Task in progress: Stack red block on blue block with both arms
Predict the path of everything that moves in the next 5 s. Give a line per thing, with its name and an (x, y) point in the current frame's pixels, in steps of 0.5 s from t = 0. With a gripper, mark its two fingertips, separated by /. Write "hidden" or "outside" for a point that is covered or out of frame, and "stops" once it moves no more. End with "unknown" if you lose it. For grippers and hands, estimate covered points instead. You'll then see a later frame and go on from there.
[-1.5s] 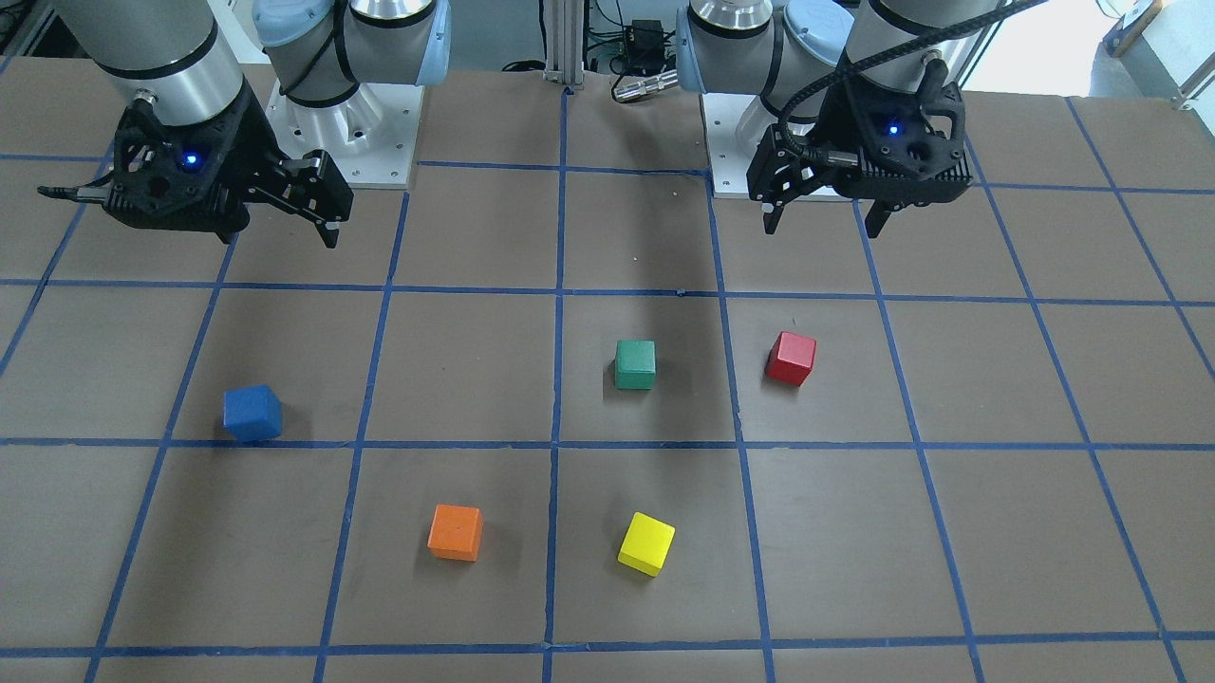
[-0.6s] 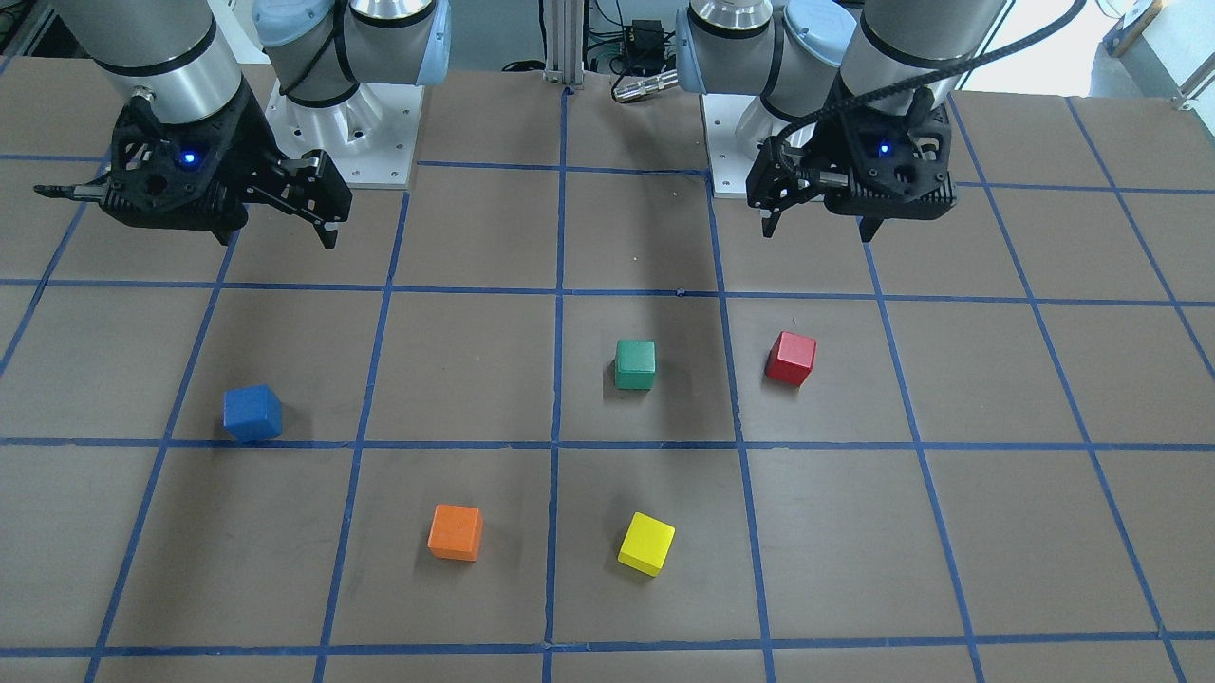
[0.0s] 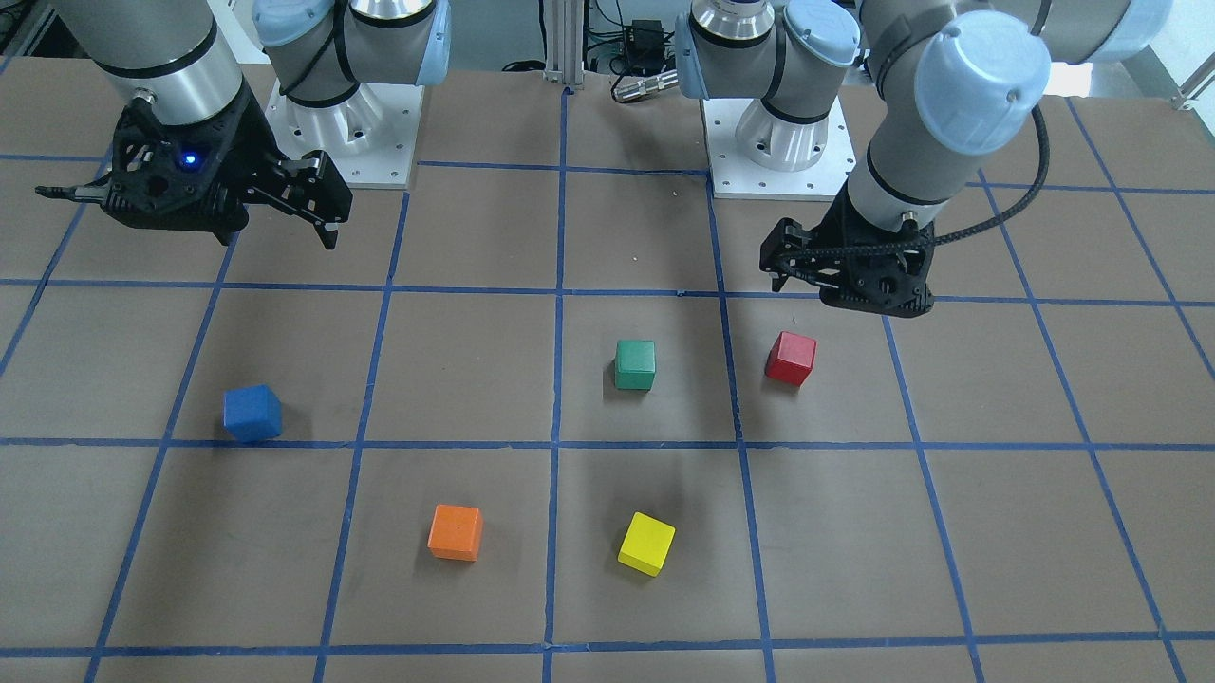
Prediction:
red block: (792, 359) (791, 360) (790, 362) (791, 367) (762, 381) (685, 404) (607, 427) (558, 443) stops
robot's left gripper: (857, 297)/(779, 286) (845, 344)/(778, 331) (827, 355)/(766, 342) (815, 370)/(773, 361) (795, 388)/(756, 381) (703, 412)/(658, 409) (598, 424)/(553, 419) (574, 448)/(533, 444) (588, 461)/(533, 450) (705, 416)/(625, 398) (833, 281)/(742, 262)
robot's right gripper: (331, 244)/(237, 240) (332, 244)/(238, 240) (332, 244)/(238, 240) (332, 244)/(239, 240) (333, 244)/(240, 240) (333, 245)/(240, 241) (336, 255)/(243, 251) (335, 262)/(243, 258) (336, 263)/(244, 260) (341, 266)/(251, 262) (372, 303)/(284, 301)

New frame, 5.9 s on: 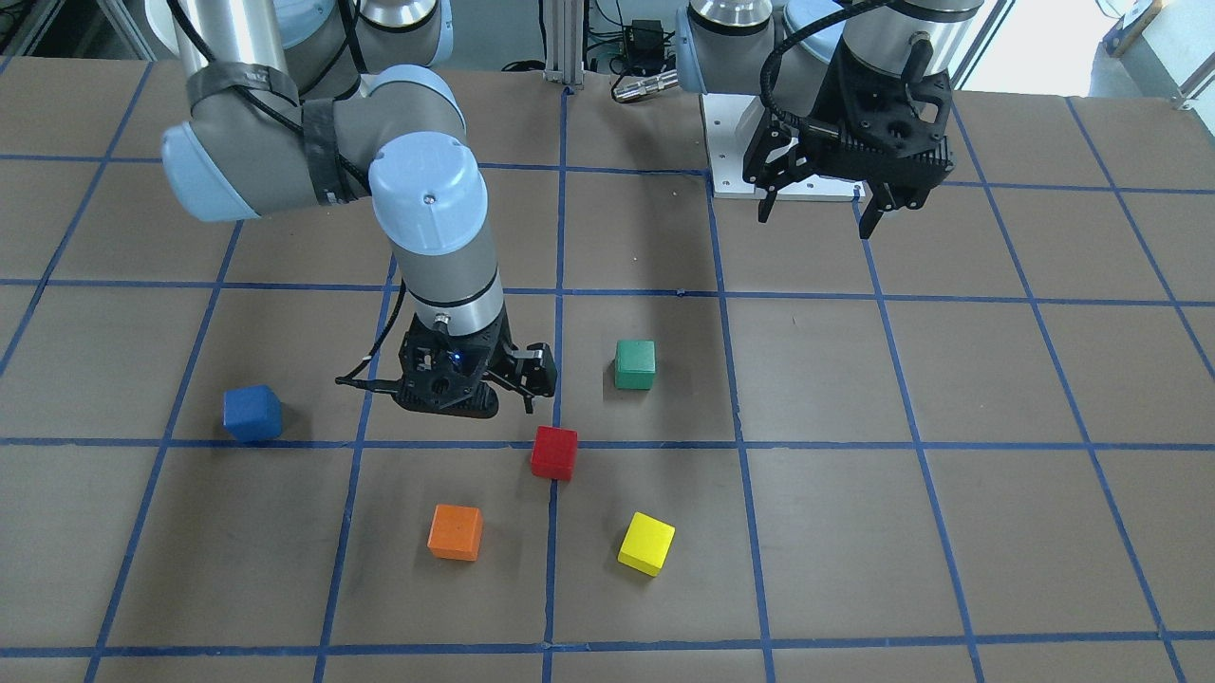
red block: (554, 452) (554, 452) (554, 452) (554, 452) (553, 453) (482, 430) (373, 393) (290, 373) (253, 382) (232, 394) (232, 405)
robot's right gripper: (527, 404)/(450, 396) (565, 426)/(493, 418) (587, 440)/(518, 434) (588, 447)/(521, 441) (574, 453)/(534, 449) (521, 441)/(477, 434) (403, 396)/(356, 391) (301, 357)/(253, 358) (259, 364)/(211, 372) (259, 391)/(212, 401) (254, 397)/(208, 407)

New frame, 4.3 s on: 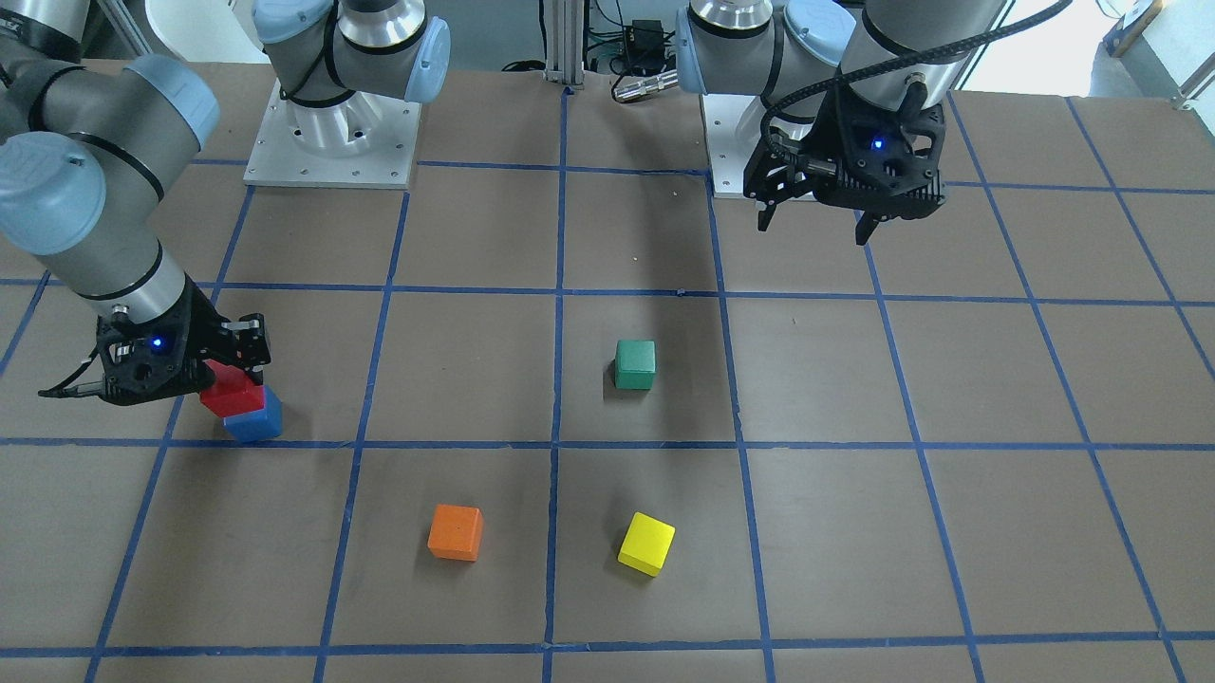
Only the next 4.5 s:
robot's right gripper: (258, 379)/(211, 389) (259, 397)/(212, 408) (254, 393)/(208, 403) (252, 395)/(206, 405) (253, 395)/(208, 404) (261, 389)/(197, 402) (251, 376)/(171, 392) (219, 321)/(129, 331) (286, 286)/(192, 288) (325, 273)/(232, 272)

